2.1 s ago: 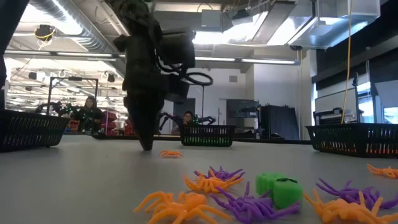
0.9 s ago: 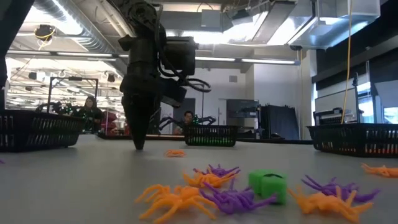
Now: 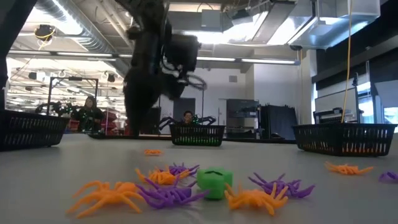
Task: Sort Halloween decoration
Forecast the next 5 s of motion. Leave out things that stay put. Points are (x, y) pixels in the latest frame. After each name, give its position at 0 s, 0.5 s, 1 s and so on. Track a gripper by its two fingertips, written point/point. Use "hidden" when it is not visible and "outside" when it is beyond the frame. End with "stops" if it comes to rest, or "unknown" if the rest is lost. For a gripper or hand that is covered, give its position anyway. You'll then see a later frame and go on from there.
orange toy spider: (152, 152) (152, 152) (152, 152) (155, 148) (166, 131) (177, 114) (194, 74) (202, 29) stops
robot's left gripper: (134, 136)/(135, 136) (161, 109)/(157, 106) (156, 140)/(153, 138) (151, 158)/(148, 159) (148, 159)/(147, 160) (155, 144)/(155, 144) (193, 69)/(193, 69) (198, 36)/(198, 36) stops
robot's right gripper: outside outside outside outside outside outside outside outside/(225, 15) (202, 20)/(206, 37) (197, 24)/(201, 39) (200, 29)/(200, 31)

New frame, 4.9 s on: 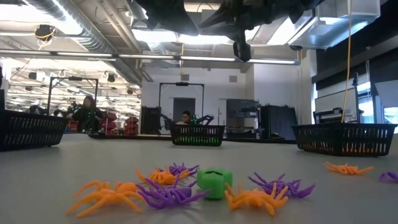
orange toy spider: (205, 29) (206, 29) (251, 33) (328, 78) hidden hidden hidden hidden hidden hidden hidden
robot's left gripper: (198, 35)/(198, 35) (200, 35)/(201, 35) (198, 37)/(201, 32) (210, 19)/(211, 9) (210, 11)/outside (195, 15)/(196, 2) (91, 44)/(80, 30) (56, 23)/(34, 4) (122, 38)/(115, 26) (124, 17)/(119, 2) (117, 32)/(111, 20)
robot's right gripper: (199, 28)/(200, 32) (201, 29)/(201, 30) (242, 34)/(242, 35) (333, 81)/(333, 82) (349, 99)/(348, 105) (323, 52)/(318, 66) (325, 70)/(319, 84) (374, 81)/(366, 97) (336, 95)/(328, 102) (325, 56)/(318, 73) (320, 81)/(314, 92)

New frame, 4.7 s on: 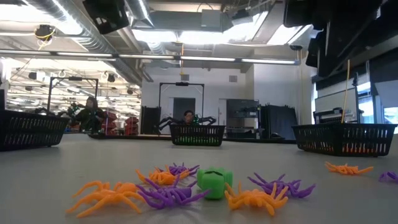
black plastic basket: (31, 131) (31, 131) (31, 131) (31, 131) (31, 130) (32, 130) (33, 131) (35, 131) (37, 131) stops
robot's left gripper: (117, 21)/(112, 6) (95, 29)/(85, 15) (13, 51)/outside outside outside outside outside (60, 123)/(37, 108) (9, 91)/outside (27, 136)/(20, 132) (65, 111)/(63, 106)
robot's right gripper: (333, 59)/(326, 76) (326, 93)/(320, 103) (342, 93)/(335, 104) (331, 72)/(326, 87) (286, 79)/(286, 88) (296, 78)/(296, 88) (303, 76)/(302, 88) (292, 80)/(292, 89) (281, 75)/(283, 85) (264, 64)/(269, 76) (263, 64)/(269, 76)

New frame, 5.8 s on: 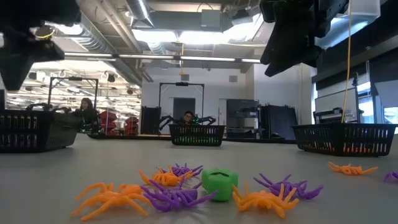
robot's left gripper: (11, 92)/outside (25, 122)/(6, 124) (60, 63)/(48, 54) (17, 106)/outside outside outside outside outside outside outside outside

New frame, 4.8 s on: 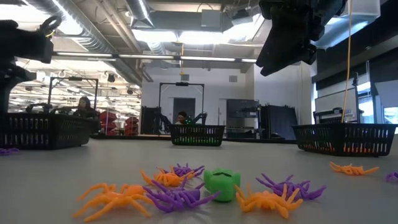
purple toy spider: (7, 151) (7, 151) (7, 151) (3, 153) hidden hidden hidden (51, 68) hidden hidden hidden
robot's left gripper: outside (10, 120)/outside (14, 143)/outside outside outside outside (8, 95)/(8, 95) (59, 67)/(59, 67) (60, 56)/(59, 47) outside outside
robot's right gripper: (257, 67)/(261, 75) (257, 67)/(261, 75) (255, 66)/(260, 75) (255, 66)/(260, 74) (255, 65)/(260, 74) (255, 65)/(259, 74) (255, 66)/(259, 74) (253, 64)/(258, 73) (250, 61)/(255, 70) stops

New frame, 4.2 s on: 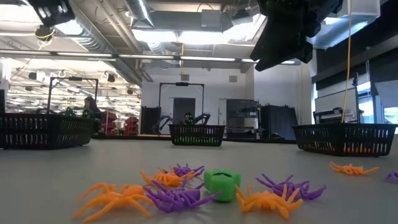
robot's left gripper: (57, 7)/outside outside outside outside outside outside outside outside outside outside outside

